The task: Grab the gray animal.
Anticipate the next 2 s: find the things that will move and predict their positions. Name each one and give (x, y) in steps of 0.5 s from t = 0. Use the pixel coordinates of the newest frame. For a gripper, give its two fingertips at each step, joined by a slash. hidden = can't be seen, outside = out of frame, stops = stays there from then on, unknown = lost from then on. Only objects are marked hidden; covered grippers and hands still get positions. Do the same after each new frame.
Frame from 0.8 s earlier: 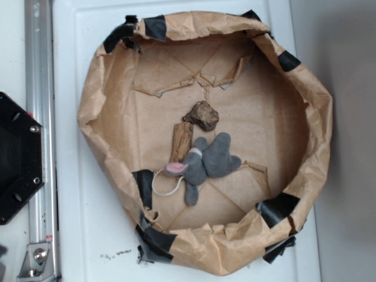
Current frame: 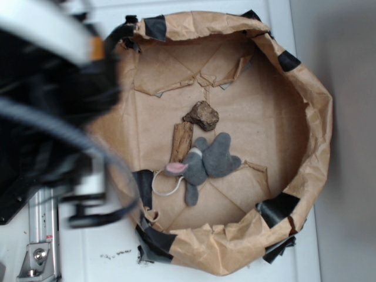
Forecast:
gray plush animal: (206, 163) (206, 163) (206, 163) (207, 162) (216, 147)
robot's right gripper: (92, 95)/(95, 180) (204, 113)/(210, 176) (202, 152)/(198, 207) (204, 159)/(201, 193) (216, 136)/(216, 170)

